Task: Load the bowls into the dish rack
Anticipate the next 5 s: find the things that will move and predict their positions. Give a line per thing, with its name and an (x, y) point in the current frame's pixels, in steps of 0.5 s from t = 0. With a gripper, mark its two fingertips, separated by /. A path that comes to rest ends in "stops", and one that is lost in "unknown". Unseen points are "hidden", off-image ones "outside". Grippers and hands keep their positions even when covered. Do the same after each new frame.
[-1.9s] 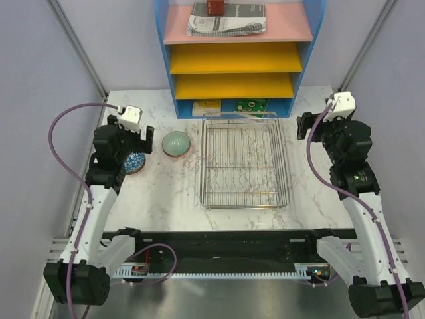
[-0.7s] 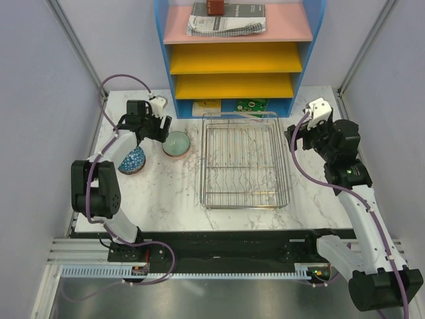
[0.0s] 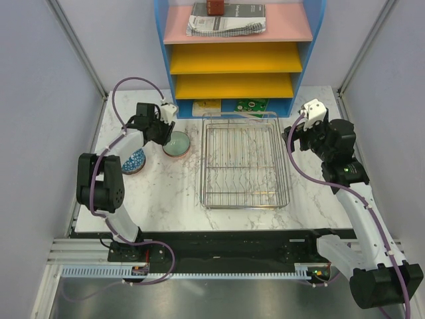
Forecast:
pale green bowl: (176, 144) (176, 144) (177, 143) (177, 142) (187, 142) (198, 144) (206, 149) (209, 152) (210, 156) hidden (211, 154)
robot's left gripper: (164, 136)/(170, 139) (166, 140)/(169, 141) (169, 135)/(169, 135) (169, 136)/(169, 136) (172, 126)/(172, 126) (192, 129)/(192, 129) (201, 139)/(201, 139) (206, 141)/(206, 141) stops
robot's right gripper: (282, 134)/(305, 122) (282, 134)/(305, 122) (281, 135)/(304, 122) (280, 135)/(303, 123) (266, 149)/(283, 131) (232, 178)/(234, 151) (221, 177)/(221, 150) (209, 177)/(209, 152) (209, 175)/(208, 158) (209, 176)/(208, 157) (210, 166)/(216, 140)

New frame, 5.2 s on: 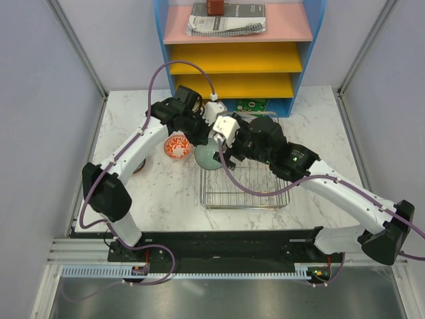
pale green bowl: (211, 154) (213, 151) (220, 146) (221, 145) (222, 145) (223, 144) (223, 146) (224, 148) (234, 141) (244, 132) hidden
robot's left gripper: (207, 143)/(207, 143) (210, 139)/(210, 139) (218, 133)/(218, 133) (220, 132)/(220, 132) (222, 132)/(222, 132) (223, 131)/(223, 131) (222, 129)/(224, 134) (212, 122)/(220, 140) (180, 122)/(193, 137) (152, 135)/(169, 146) (146, 142)/(164, 153)
robot's right gripper: (215, 155)/(226, 130) (231, 139)/(245, 127) (228, 141)/(235, 141) (228, 146)/(230, 148) (229, 146)/(229, 148) (229, 144)/(228, 147) (229, 145)/(228, 148) (229, 148)/(231, 152) (232, 139)/(240, 140) (249, 136)/(264, 131) (252, 142)/(265, 130)

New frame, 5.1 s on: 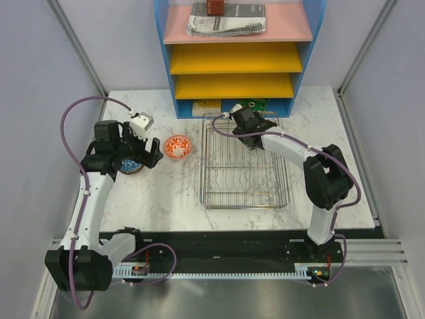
robot's left gripper: (144, 143)/(162, 154) (140, 146)/(159, 156) (137, 148)/(157, 157) (137, 148)/(156, 158) (136, 148)/(156, 157) (136, 149)/(156, 159) (134, 150)/(154, 160) (130, 153)/(150, 161) (110, 161)/(130, 163) (111, 158)/(127, 159) (112, 153)/(122, 153)
robot's right gripper: (256, 141)/(268, 129) (258, 140)/(268, 127) (255, 140)/(263, 127) (252, 145)/(262, 128) (248, 150)/(259, 132) (240, 150)/(253, 134) (239, 148)/(253, 132) (243, 144)/(257, 129) (230, 136)/(246, 119) (227, 142)/(243, 125) (226, 146)/(242, 129)

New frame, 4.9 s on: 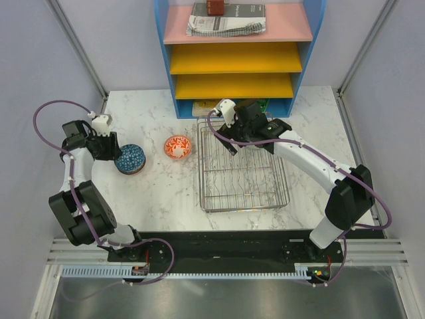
blue patterned bowl: (130, 158) (130, 158) (130, 158) (130, 155) (131, 149) (139, 149) (167, 148) (194, 147) (211, 145) (217, 144) (219, 143)
robot's left gripper: (111, 152)/(122, 153) (114, 154)/(121, 154) (117, 154)/(118, 154) (117, 151)/(117, 151) (117, 143)/(117, 143) (126, 141)/(126, 141) (153, 140)/(154, 140) (189, 131)/(189, 131) (205, 131)/(205, 131) (213, 131)/(213, 131) (215, 129)/(215, 129)
robot's right gripper: (227, 146)/(242, 129) (225, 148)/(240, 131) (225, 150)/(240, 133) (225, 150)/(240, 133) (225, 150)/(240, 133) (223, 151)/(237, 135) (213, 152)/(227, 139) (217, 143)/(225, 141) (219, 144)/(223, 145) (218, 145)/(222, 147) (223, 142)/(223, 146)

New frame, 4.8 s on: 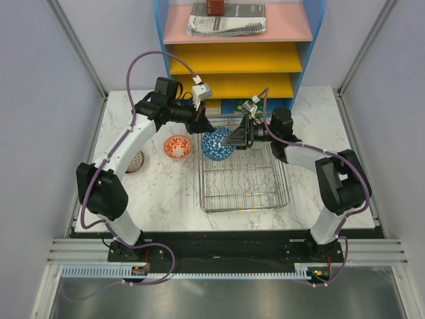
blue patterned bowl: (218, 144) (220, 142) (221, 144) (221, 149) (228, 141) (233, 133) (232, 132) hidden hidden hidden hidden
robot's left gripper: (215, 130)/(215, 130) (216, 128)/(216, 128) (217, 128)/(217, 130) (217, 129)/(217, 130) (201, 121)/(208, 130) (149, 126)/(164, 131) (120, 146)/(139, 146) (108, 158)/(126, 155) stops
robot's right gripper: (222, 144)/(223, 147) (225, 141)/(224, 146) (225, 142)/(224, 146) (224, 147)/(226, 151) (225, 142)/(232, 144) (234, 128)/(248, 125) (225, 136)/(238, 126) (223, 139)/(232, 126) (219, 139)/(225, 125) (217, 139)/(225, 126) (222, 142)/(229, 129)

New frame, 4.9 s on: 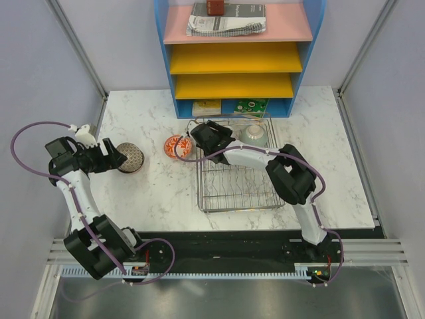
robot's left gripper: (109, 161)/(126, 157) (108, 160)/(126, 157) (108, 160)/(126, 157) (108, 160)/(125, 157) (108, 160)/(125, 157) (108, 160)/(125, 157) (105, 160)/(123, 157) (102, 165)/(120, 160) (103, 165)/(118, 160) (109, 155)/(125, 153) (112, 149)/(124, 148)
robot's right gripper: (222, 142)/(229, 129) (222, 143)/(229, 130) (223, 150)/(231, 133) (224, 153)/(233, 135) (213, 156)/(224, 138) (209, 151)/(221, 134) (199, 148)/(210, 132) (197, 146)/(208, 130) (206, 151)/(218, 134) (214, 158)/(225, 141) (217, 158)/(229, 140)

